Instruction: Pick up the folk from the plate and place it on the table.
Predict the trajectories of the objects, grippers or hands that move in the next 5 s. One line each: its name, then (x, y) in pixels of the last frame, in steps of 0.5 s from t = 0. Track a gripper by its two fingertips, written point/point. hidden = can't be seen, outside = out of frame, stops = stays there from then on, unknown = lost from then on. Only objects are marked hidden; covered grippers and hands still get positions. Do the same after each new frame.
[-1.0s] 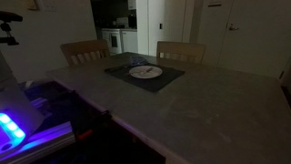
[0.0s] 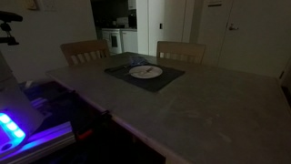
metal fork: (141, 72) (141, 72) (141, 72) (141, 72) (141, 72) (141, 72) (141, 72) (141, 72) (141, 72) (141, 72) (134, 66)
gripper: outside (136, 7)/(120, 6) (142, 24)/(127, 24) (141, 27)/(127, 27) (147, 39)/(135, 40) (146, 56)/(135, 55) (141, 65)/(133, 62) (138, 71)/(133, 67) (135, 75)/(132, 71) (135, 75)/(133, 73) (135, 72)/(135, 71)

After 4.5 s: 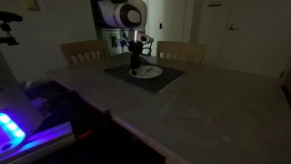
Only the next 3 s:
metal fork: (141, 72) (134, 66) (127, 59) (120, 63) (121, 70) (124, 71) (126, 69)
gripper: (135, 75)/(134, 73) (136, 72)/(135, 71) (125, 61)/(124, 61) (116, 65)/(114, 65) (118, 72)/(117, 72) (120, 73)/(119, 73) (124, 72)/(123, 71)

